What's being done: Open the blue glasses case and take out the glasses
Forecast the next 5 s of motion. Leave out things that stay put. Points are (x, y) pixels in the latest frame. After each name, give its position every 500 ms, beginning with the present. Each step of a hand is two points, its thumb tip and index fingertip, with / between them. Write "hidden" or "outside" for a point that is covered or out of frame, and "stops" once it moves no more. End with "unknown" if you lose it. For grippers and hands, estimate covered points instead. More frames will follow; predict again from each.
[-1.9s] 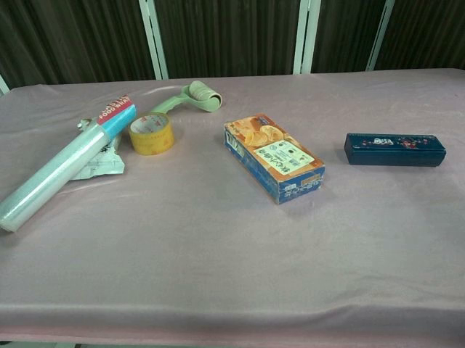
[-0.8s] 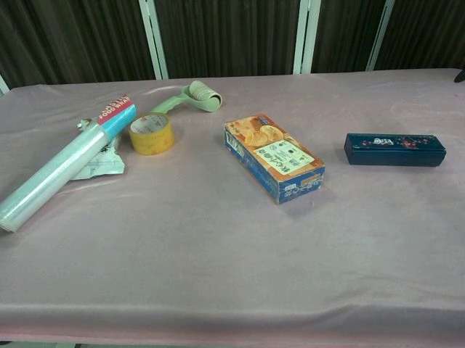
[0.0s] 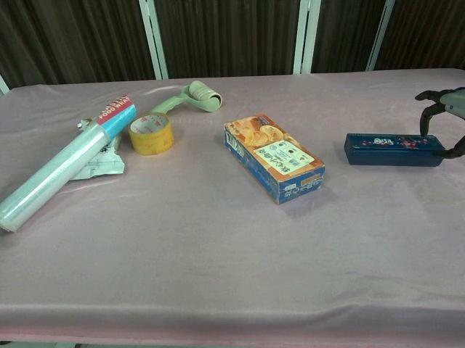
blue glasses case: (395, 149) (396, 149) (397, 149) (397, 149) (397, 145) (396, 146) (395, 147) (395, 149) (354, 166) (392, 196) (420, 217)
wire-frame glasses: hidden hidden hidden hidden hidden hidden hidden hidden (367, 168) (408, 191) (440, 203)
five-fingered robot hand: (435, 153)/(424, 136) (437, 152)/(426, 138) (438, 149)/(428, 138) (435, 138)/(434, 134) (442, 94)/(433, 94) (415, 110)/(401, 90) (400, 143)/(383, 127) (378, 159)/(361, 143) (388, 212)/(358, 183) (464, 232)/(426, 214) (464, 225)/(464, 205)

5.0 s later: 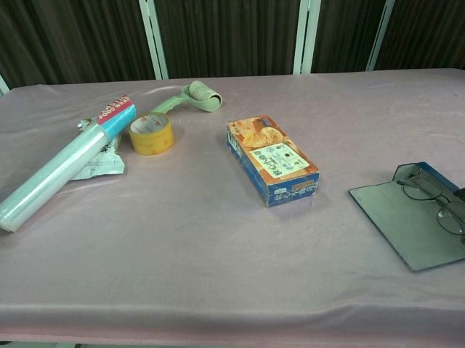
blue glasses case: (420, 217) (452, 210) (452, 207) (452, 207) (452, 207) (452, 207) (451, 207) (432, 190) (400, 168) (379, 161) (388, 148)
wire-frame glasses: (440, 203) (448, 192) (448, 189) (448, 189) (448, 189) (448, 189) (448, 189) (423, 171) (387, 149) (383, 185) (384, 203)
five-fingered robot hand: (464, 225)/(464, 205) outside (464, 181)/(464, 165) (464, 170)/(450, 156) (455, 172)/(446, 165) (454, 175)/(444, 169) (453, 176)/(445, 170) (431, 158)/(424, 150) (397, 136)/(391, 126) (378, 132)/(373, 121) (389, 119)/(385, 108)

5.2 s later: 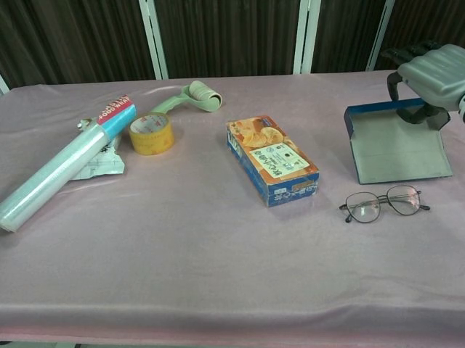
blue glasses case: (397, 141) (397, 154) stops
wire-frame glasses: (384, 204) (384, 204) (384, 204) (384, 204) (384, 204) (381, 204) (336, 204) (252, 212) (196, 233) (185, 237) (185, 237)
five-fingered robot hand: (399, 112)/(395, 101) (401, 144)/(386, 123) (402, 174)/(379, 144) (401, 200)/(385, 179) (387, 204)/(381, 193) (381, 203)/(379, 198) (337, 202)/(335, 197) (254, 209)/(251, 198) (192, 228)/(189, 202) (256, 192)/(251, 145) (440, 153)/(450, 99)

